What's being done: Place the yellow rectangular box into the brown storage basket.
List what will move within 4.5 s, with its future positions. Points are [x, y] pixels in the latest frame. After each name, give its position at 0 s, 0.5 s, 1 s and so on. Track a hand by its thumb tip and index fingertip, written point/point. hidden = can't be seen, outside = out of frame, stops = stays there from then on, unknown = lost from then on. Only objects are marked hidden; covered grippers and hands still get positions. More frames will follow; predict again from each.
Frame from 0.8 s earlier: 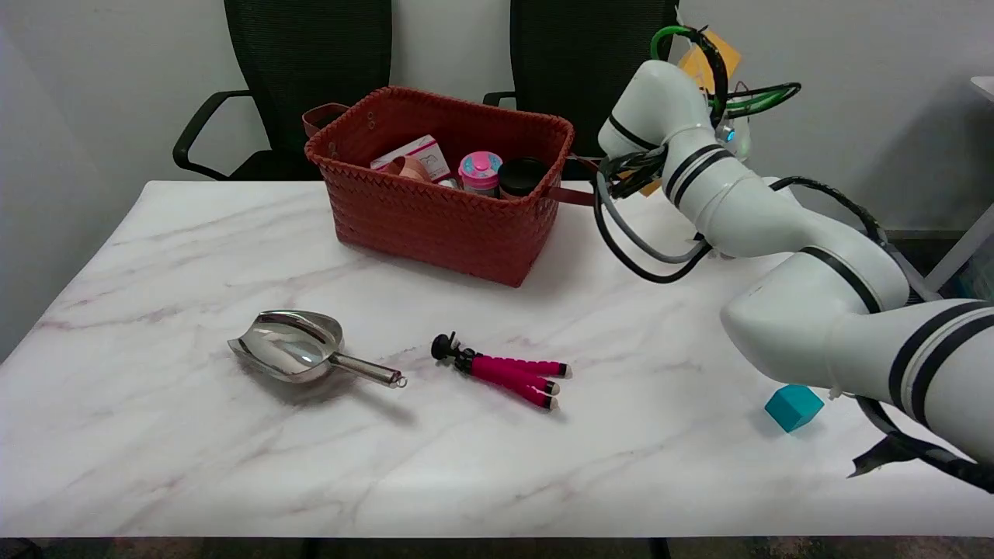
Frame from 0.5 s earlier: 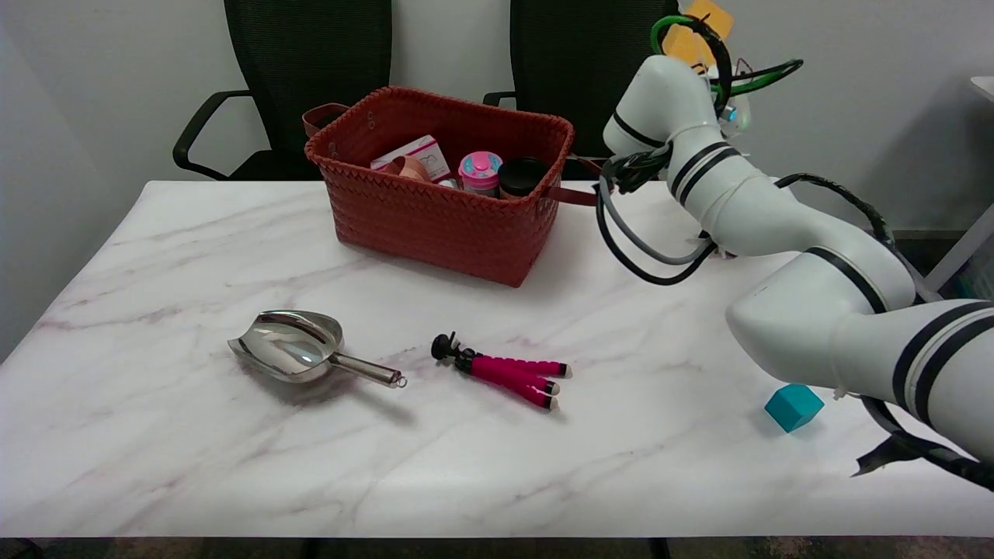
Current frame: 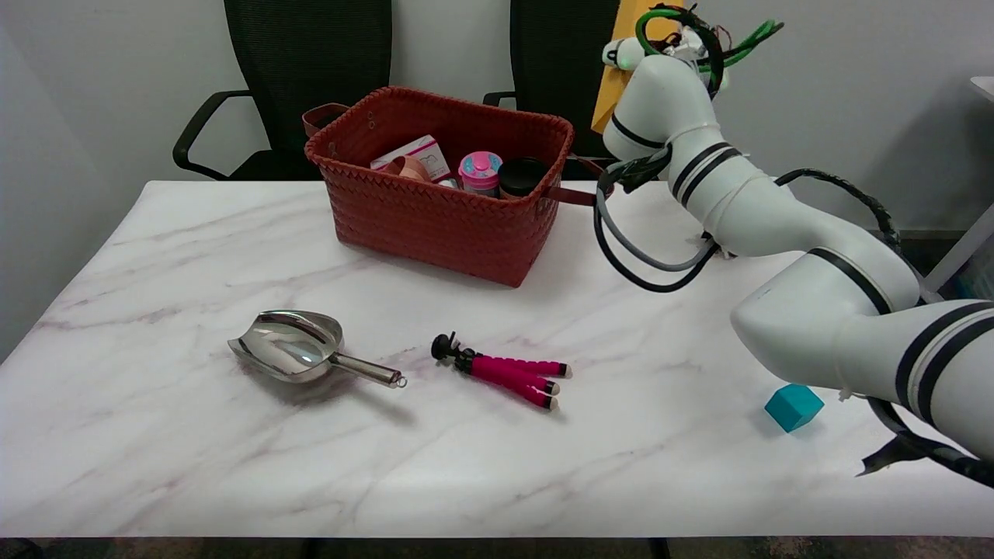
yellow rectangular box: [637, 51] [571, 53] [505, 55] [440, 57] [440, 78] [441, 99] [441, 120] [441, 146] [436, 154] [436, 154]
white five-fingered robot hand: [606, 56]/[654, 31] [544, 62]/[589, 31] [481, 68]/[524, 30] [419, 75]/[460, 30] [421, 97]/[460, 52] [423, 120]/[460, 74] [426, 143]/[460, 96] [455, 168]/[464, 106] [435, 151]/[463, 39] [494, 79]/[519, 5]

